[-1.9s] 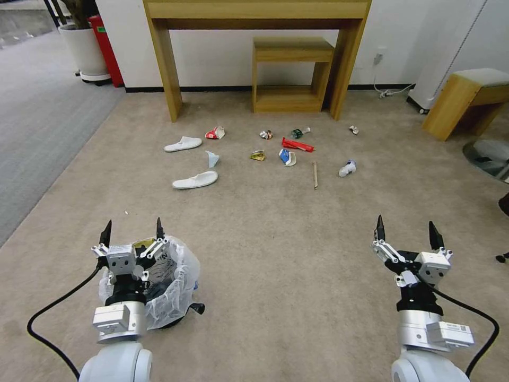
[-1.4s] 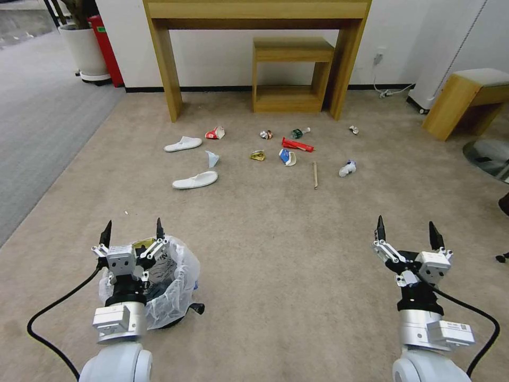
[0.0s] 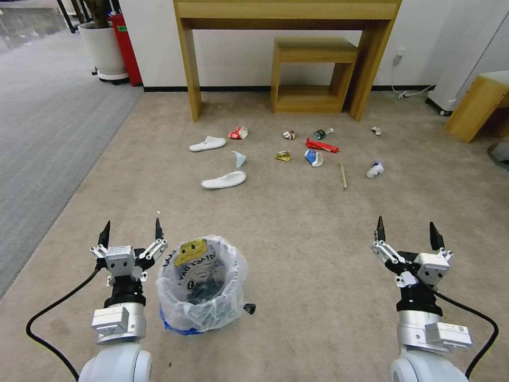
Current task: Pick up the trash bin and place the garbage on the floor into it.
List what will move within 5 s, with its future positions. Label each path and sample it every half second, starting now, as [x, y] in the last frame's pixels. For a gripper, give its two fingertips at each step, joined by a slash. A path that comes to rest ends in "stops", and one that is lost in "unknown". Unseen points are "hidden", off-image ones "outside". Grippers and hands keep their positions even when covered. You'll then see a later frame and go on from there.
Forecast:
trash bin with plastic liner: [201, 284] [200, 284] [199, 287] [198, 296] [195, 305] [194, 313] stops
white slipper: [224, 181] [223, 181] [223, 182] [223, 185] [222, 188] stops
robot's left gripper: [112, 226]/[160, 222] [113, 227]/[161, 223] [113, 226]/[160, 223] [112, 226]/[160, 223] [112, 226]/[160, 223] [108, 226]/[156, 222] [94, 234]/[144, 226] [96, 254]/[144, 246] [107, 287]/[151, 280] [114, 303]/[157, 298] [114, 310]/[156, 304]

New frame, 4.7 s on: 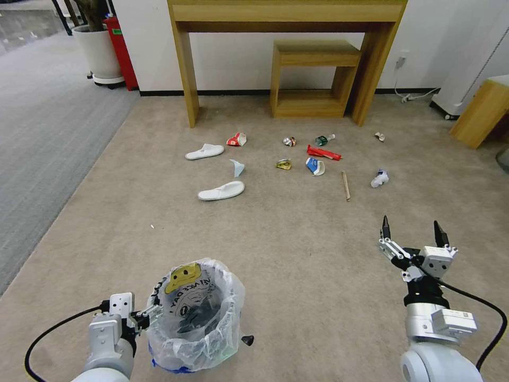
trash bin with plastic liner: [194, 314] [194, 314] [194, 314] [194, 314] [184, 322] [191, 318] [193, 317] [194, 315] [194, 314] [190, 326] [192, 311]
robot's left gripper: [115, 306]/[158, 300] [113, 313]/[155, 307] [123, 319]/[163, 312] [127, 322]/[164, 315] [130, 327]/[164, 320] [138, 322]/[162, 318] [150, 321]/[154, 321] [152, 321]/[156, 321] [154, 320]/[157, 319] [152, 306]/[152, 306] [150, 294]/[150, 294]

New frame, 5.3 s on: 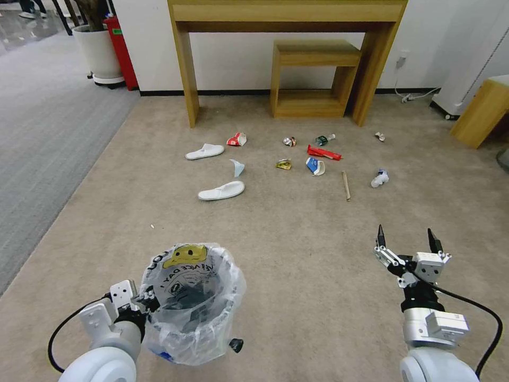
trash bin with plastic liner: [192, 303] [192, 303] [189, 303] [187, 304] [184, 304] [183, 304] [182, 303] stops
white slipper: [222, 191] [225, 191] [235, 191] [245, 192] [249, 192] [249, 192] [254, 192] [257, 192] [256, 193] [257, 203] [257, 213]
robot's left gripper: [151, 290]/[151, 290] [152, 290]/[152, 290] [147, 292]/[148, 292] [146, 292]/[147, 292] [144, 292]/[144, 292] [143, 292]/[143, 292] [142, 292]/[143, 292] [141, 291]/[142, 291] stops

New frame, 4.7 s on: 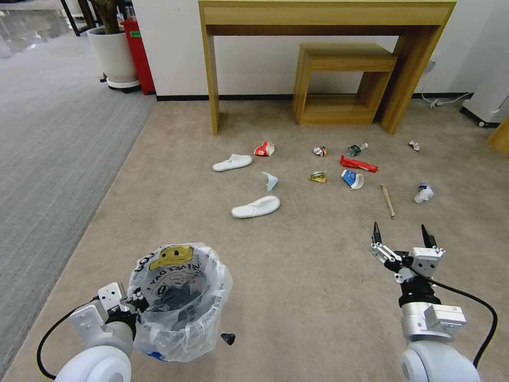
white slipper: [257, 208] [258, 217] [257, 230] [257, 243] [258, 262] [258, 279] [258, 282] [260, 282] [269, 282] [277, 282] [280, 283]

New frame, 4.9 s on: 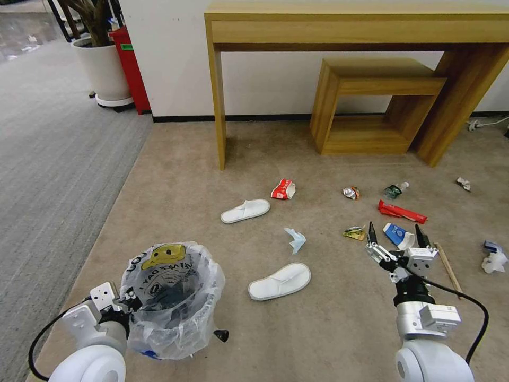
white slipper: [280, 283] [280, 283] [281, 290] [282, 296] [283, 302] stops
robot's left gripper: [131, 291]/[132, 290] [131, 291]/[132, 290] [132, 291]/[132, 290] [132, 292]/[132, 292] [134, 292]/[135, 292] [135, 292]/[135, 292] [139, 294]/[139, 294] [135, 299]/[136, 298] stops
robot's right gripper: [417, 227]/[371, 224] [415, 228]/[370, 226] [415, 229]/[369, 227] [413, 227]/[368, 226] [392, 229]/[353, 236] [398, 261]/[361, 261] [353, 304]/[325, 288] [336, 303]/[312, 285] [331, 303]/[308, 285] [314, 302]/[292, 285] [307, 302]/[287, 287]

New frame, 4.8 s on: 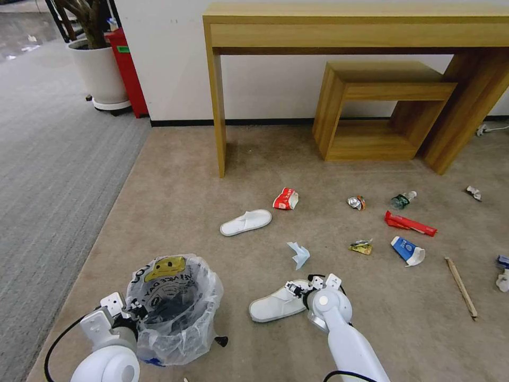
trash bin with plastic liner: [174, 310] [176, 308] [179, 306] [179, 306] [179, 307] [182, 305] [187, 303] [189, 306] [189, 306] [187, 305] [185, 303]
white slipper: [283, 302] [282, 302] [281, 303] [293, 294] [306, 234] [290, 189] [264, 195] [239, 212] [214, 231] [204, 247] [195, 272]
robot's left gripper: [135, 302]/[136, 301] [136, 300]/[136, 300] [140, 297]/[140, 297] [140, 298]/[141, 298] [141, 299]/[141, 298] [145, 298]/[146, 297] [146, 291]/[146, 291] [148, 295]/[149, 295] [147, 293]/[148, 293] stops
robot's right gripper: [309, 302]/[287, 286] [301, 301]/[287, 291] [292, 300]/[289, 298] [304, 296]/[303, 296] [326, 234]/[326, 234] [296, 176]/[296, 176] [278, 193]/[278, 193] [249, 203]/[249, 203] [221, 223]/[221, 223] [210, 238]/[210, 238] [215, 239]/[208, 250]

